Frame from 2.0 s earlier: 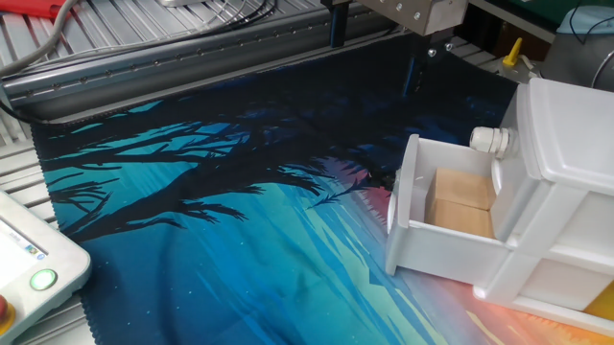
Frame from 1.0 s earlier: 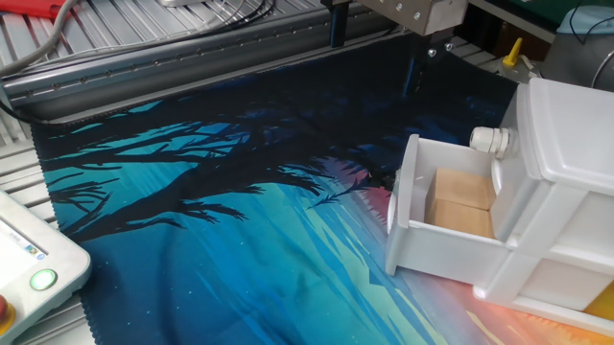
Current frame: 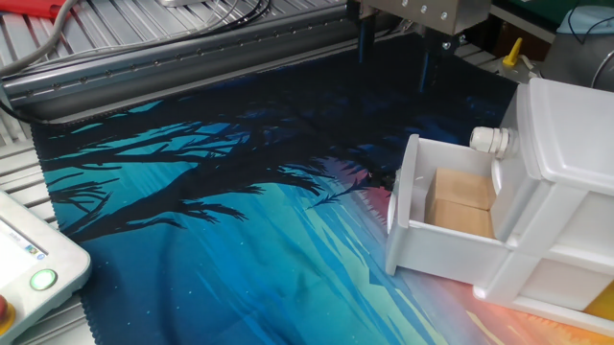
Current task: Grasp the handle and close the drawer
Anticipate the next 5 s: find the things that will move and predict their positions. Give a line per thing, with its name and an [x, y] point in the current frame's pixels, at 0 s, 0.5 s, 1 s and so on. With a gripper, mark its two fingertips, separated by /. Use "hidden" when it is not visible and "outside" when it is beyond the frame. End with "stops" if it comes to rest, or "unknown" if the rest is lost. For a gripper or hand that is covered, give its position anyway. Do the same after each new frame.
gripper: [394, 70]/[388, 68] [388, 69]/[382, 67] [384, 69]/[377, 67] [364, 77]/[358, 76] [359, 86]/[353, 87] [364, 98]/[359, 99] [348, 102]/[344, 104] [342, 107]/[339, 109] [369, 125]/[367, 128] [376, 120]/[373, 122] [386, 111]/[384, 114]

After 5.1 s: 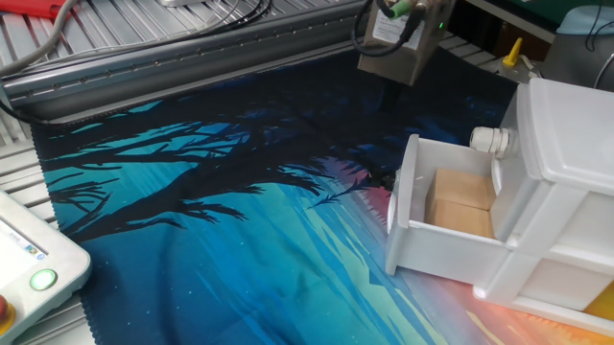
gripper: [386, 109]/[385, 112] [389, 107]/[388, 110] [404, 113]/[401, 115] [405, 117]/[402, 119] [398, 116]/[395, 118] [404, 113]/[401, 115] [414, 107]/[412, 110] [413, 102]/[411, 105] [402, 100]/[400, 104] [399, 117]/[386, 137] [383, 131]/[367, 163]

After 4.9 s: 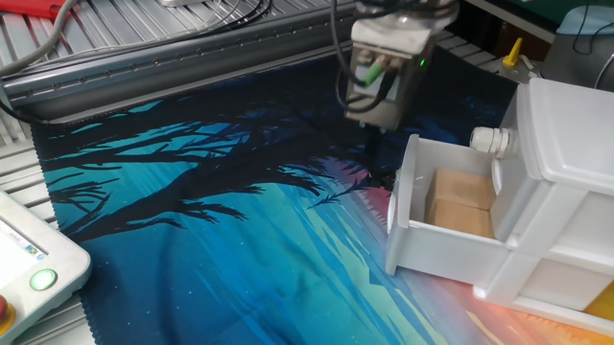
white plastic drawer: [453, 209] [453, 209] [453, 209] [453, 209] [453, 209] [453, 209] [453, 208] [454, 207] [458, 208] [466, 210] [472, 211]
wooden blocks: [461, 206] [461, 206] [461, 206] [461, 206] [461, 206] [461, 206] [462, 205] [462, 204] [467, 205] [473, 207] [479, 208]
gripper: [388, 125]/[372, 157] [376, 140]/[363, 174] [372, 152]/[360, 185] [377, 156]/[367, 189] [382, 159]/[372, 190] [382, 169]/[375, 189] [380, 180]/[379, 183] [382, 180]/[381, 184] [386, 182]/[385, 185] [394, 183]/[393, 186] [402, 183]/[401, 186]

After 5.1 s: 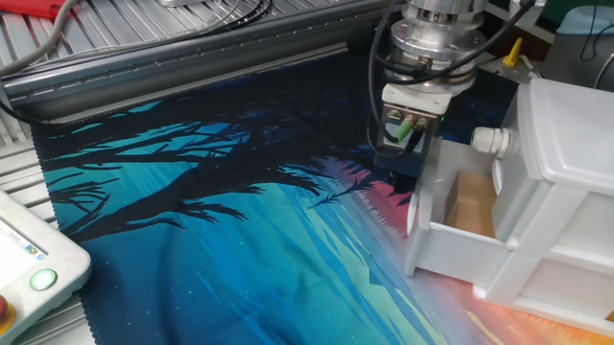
white plastic drawer: [473, 212] [482, 214] [486, 216] [495, 217] [503, 219] [509, 221] [513, 222] [516, 223] [520, 229] [523, 234] [527, 237]
white plastic cabinet: [566, 203] [567, 203] [567, 204] [568, 204] [569, 205] [571, 205] [573, 206] [575, 207] [577, 211] [579, 216] [582, 219]
wooden blocks: [481, 208] [489, 210] [493, 212] [501, 214] [509, 215] [515, 217] [518, 218] [520, 219] [523, 224] [526, 228] [530, 231]
gripper: [404, 183]/[403, 186] [410, 184]/[409, 187] [418, 188]/[416, 191] [425, 188]/[424, 191] [432, 190]/[431, 193] [438, 191]/[436, 194] [442, 191]/[440, 194] [444, 187]/[442, 190] [452, 196]/[451, 199] [450, 208]/[449, 211] [452, 202]/[451, 205]

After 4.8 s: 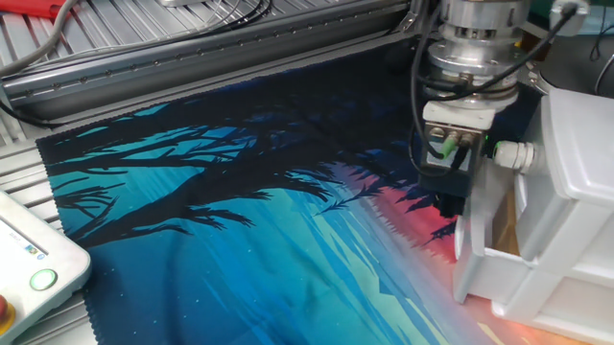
white plastic cabinet: [580, 218] [584, 220] [586, 222] [586, 222] [586, 222] [586, 222] [586, 222] [586, 222] [588, 221] stops
gripper: [450, 205]/[449, 208] [458, 203]/[457, 207] [466, 209]/[464, 213] [450, 206]/[449, 210] [454, 194]/[441, 227] [458, 196]/[444, 229] [456, 200]/[447, 222] [454, 210]/[453, 213] [460, 209]/[459, 213] [464, 207]/[463, 210] [470, 211]/[469, 215]

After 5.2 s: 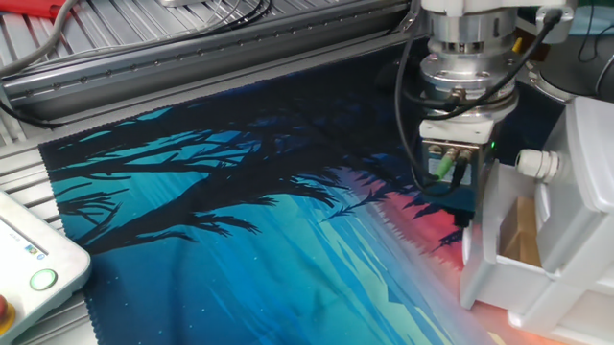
white plastic drawer: [532, 241] [531, 241] [540, 246] [540, 245] [541, 247] [542, 250] [537, 252] [536, 251] [514, 242] [505, 240] [518, 243]
wooden blocks: [536, 237] [535, 236] [542, 240] [542, 240] [543, 241] [544, 244] [539, 246] [538, 246] [520, 240] [512, 238] [526, 241]
gripper: [465, 214]/[464, 217] [460, 213]/[459, 217] [473, 224]/[473, 228] [461, 215]/[461, 219] [469, 221]/[469, 226] [461, 222]/[461, 226] [452, 231]/[451, 235] [454, 222]/[454, 226] [428, 216]/[428, 220] [423, 220]/[423, 231] [442, 216]/[440, 227]

